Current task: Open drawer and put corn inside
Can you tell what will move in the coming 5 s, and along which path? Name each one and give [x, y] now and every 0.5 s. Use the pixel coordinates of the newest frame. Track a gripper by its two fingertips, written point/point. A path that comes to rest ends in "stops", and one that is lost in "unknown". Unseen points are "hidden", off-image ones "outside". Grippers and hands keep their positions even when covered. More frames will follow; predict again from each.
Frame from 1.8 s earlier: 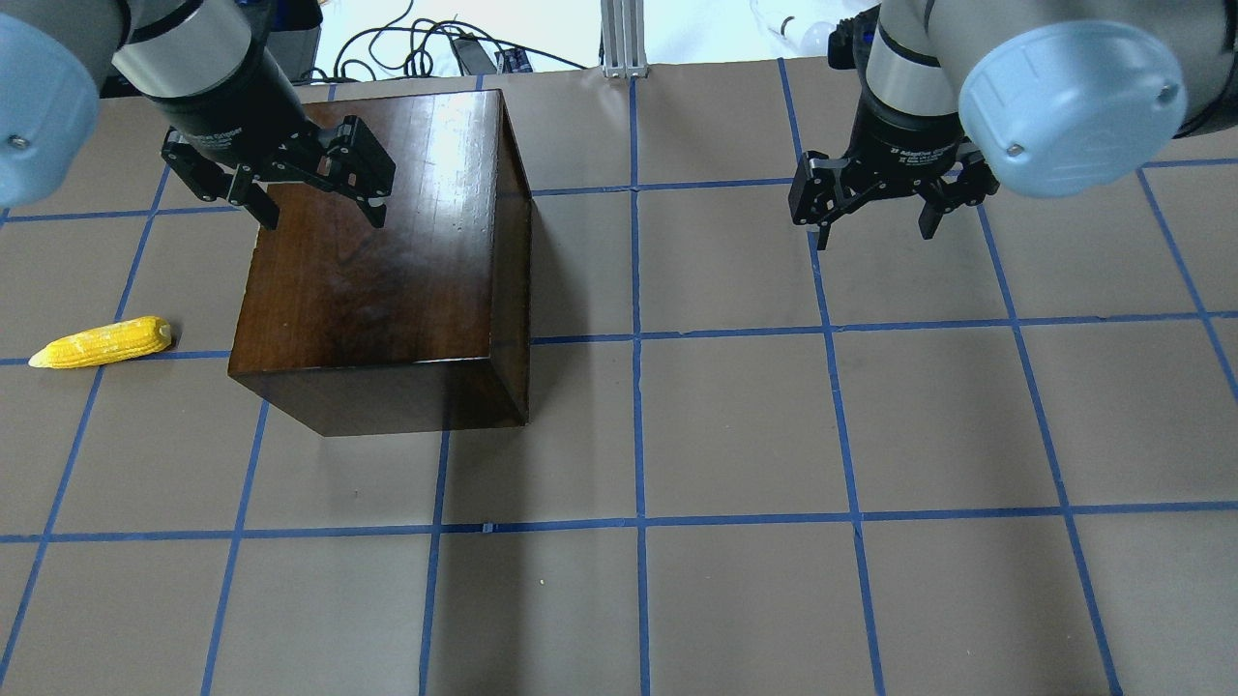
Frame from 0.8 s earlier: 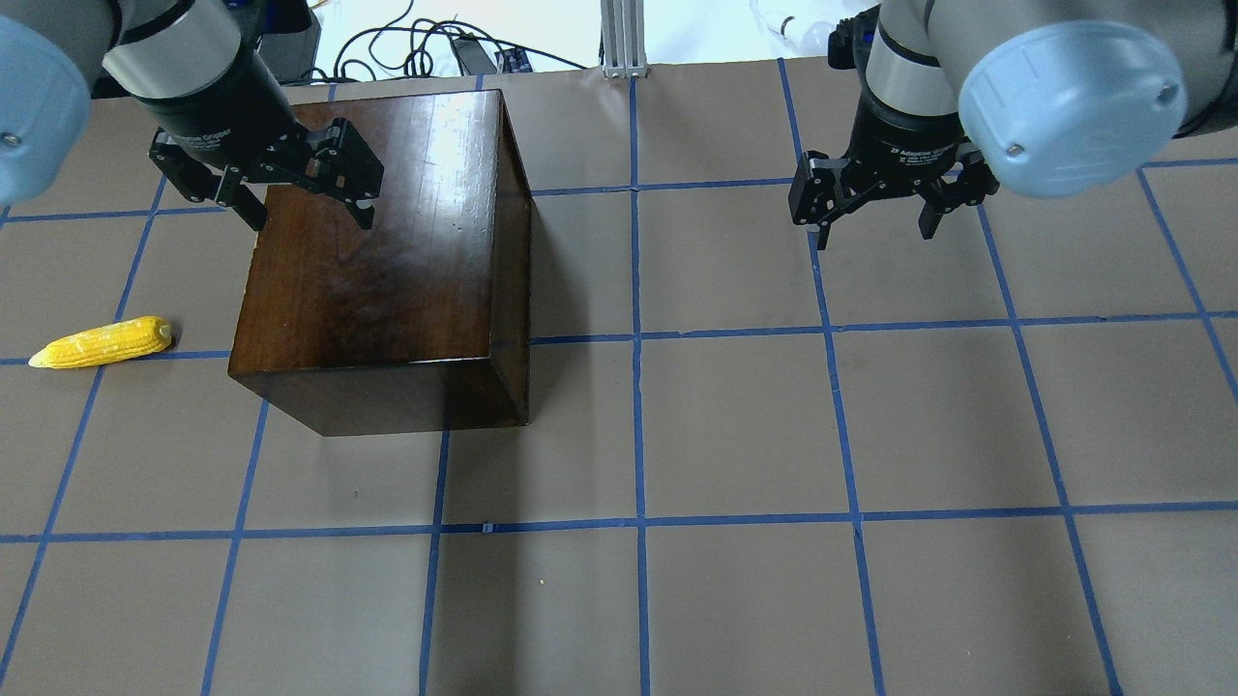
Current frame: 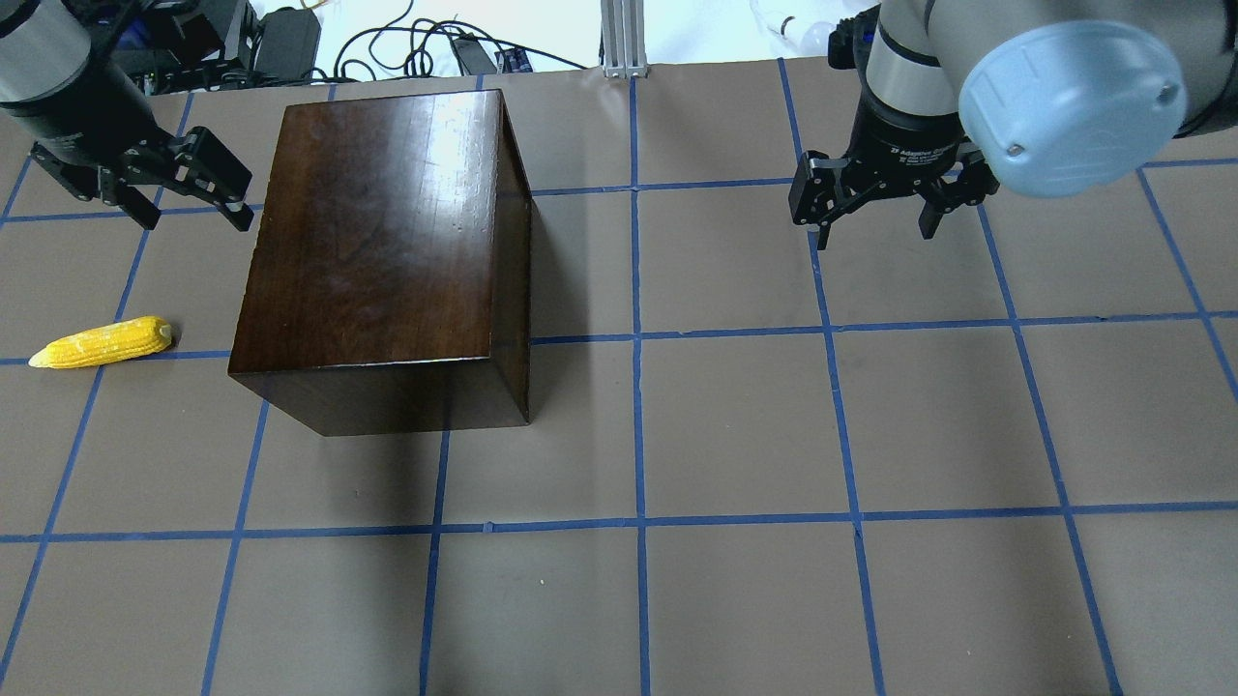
robot's left gripper: [159, 224]/[245, 224] [122, 242]/[195, 241] [128, 255]/[192, 254] [151, 270]/[209, 264] [162, 270]/[217, 264] [197, 273]/[246, 261] [212, 283]/[261, 261] [219, 290]/[268, 266] [222, 287]/[270, 267] [221, 282]/[268, 268] [207, 277]/[255, 265]

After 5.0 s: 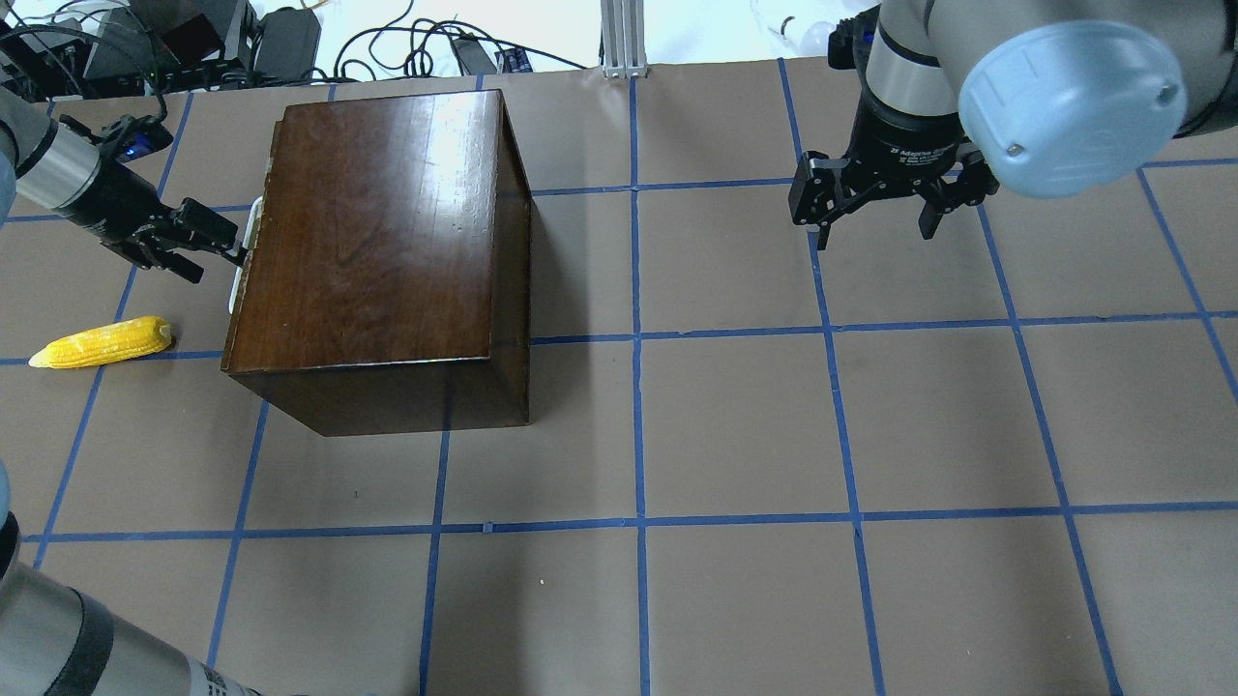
wooden drawer with handle: [340, 257] [335, 257] [315, 260] [293, 263] [271, 265] [257, 267] stops
robot's left gripper: [206, 278]/[254, 265] [200, 279]/[249, 267] [181, 284]/[231, 270] [162, 285]/[215, 271] [131, 295]/[185, 279] [111, 296]/[166, 280] [88, 289]/[147, 275] [34, 288]/[95, 289] [18, 310]/[69, 331] [57, 316]/[79, 359] [94, 312]/[99, 363]

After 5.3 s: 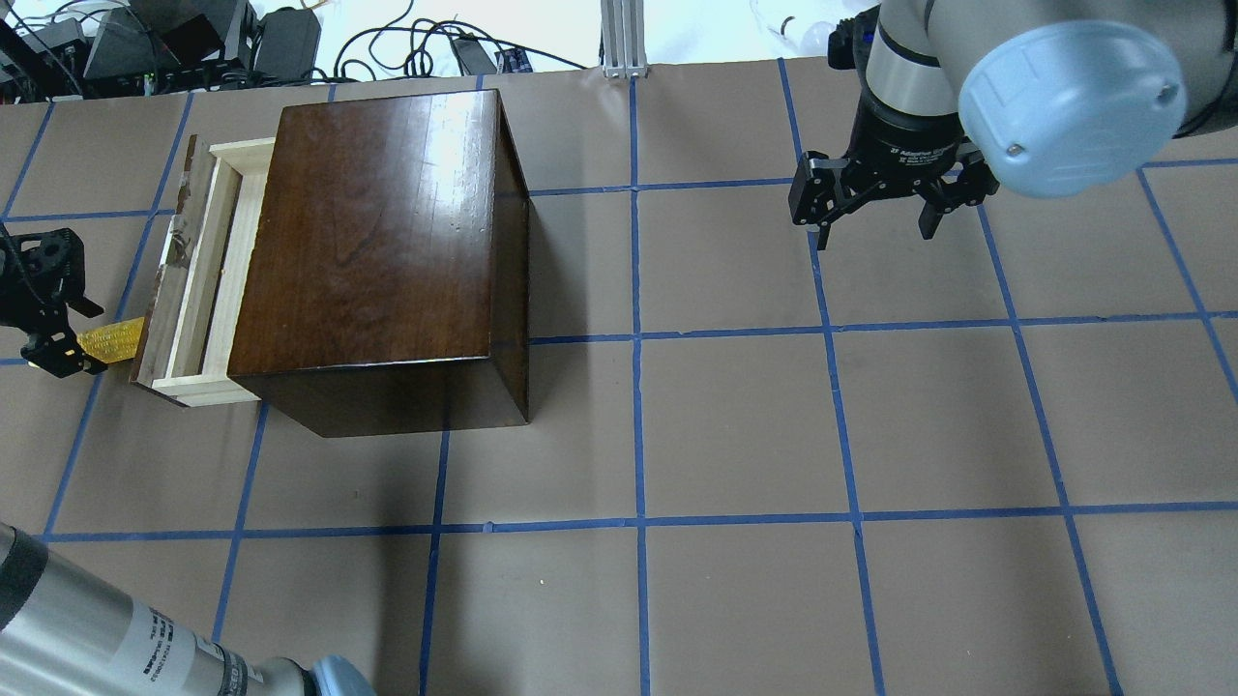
yellow corn cob: [103, 344] [102, 343] [97, 339] [73, 317] [34, 268] [39, 218] [79, 192] [142, 213] [185, 236] [198, 253] [216, 280]
robot's left gripper: [100, 318]/[104, 369] [102, 322]/[106, 370] [102, 333]/[105, 355] [80, 316]/[82, 330] [22, 266]/[28, 280] [15, 218]/[26, 229] [75, 183]/[92, 191] [135, 212]/[154, 214] [178, 236]/[197, 235] [193, 251]/[212, 249] [182, 251]/[224, 247]

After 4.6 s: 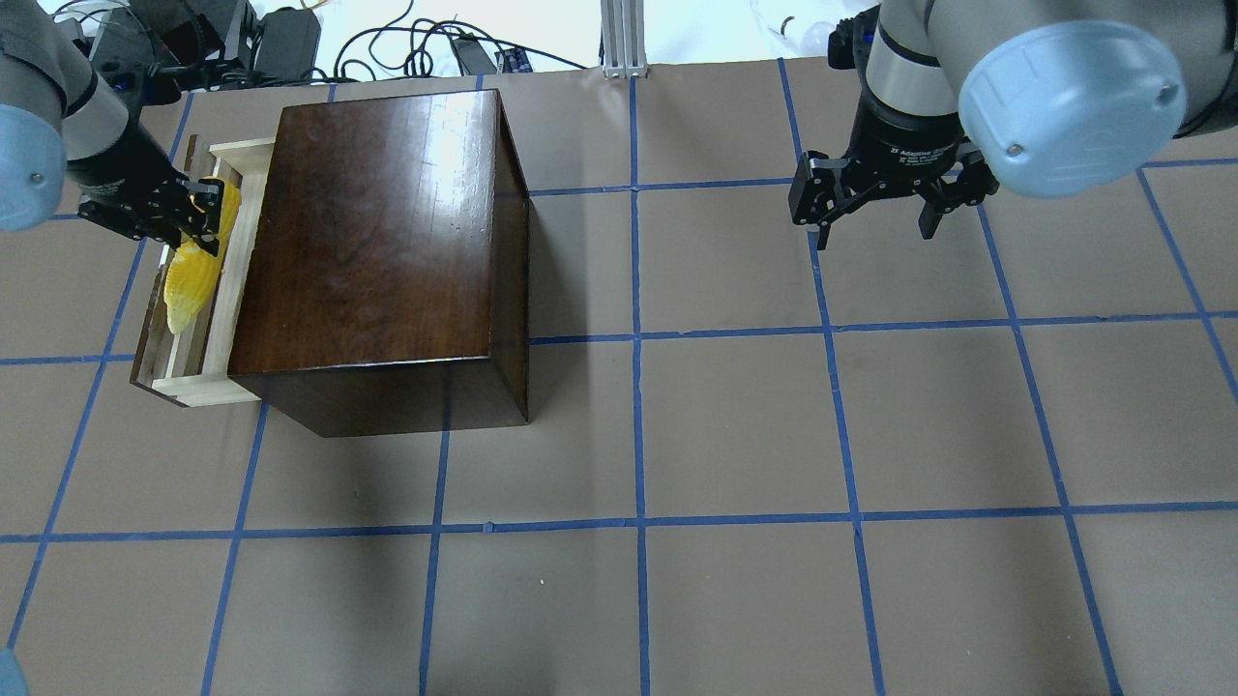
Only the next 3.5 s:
yellow corn cob: [199, 257] [222, 287] [223, 296] stops
robot's left gripper: [195, 253]/[214, 251] [169, 246]/[227, 241] [134, 225]/[223, 218] [195, 218]/[293, 212] [284, 238]/[386, 240] [282, 189]/[387, 187] [257, 206]/[359, 200] [251, 214]/[351, 206]

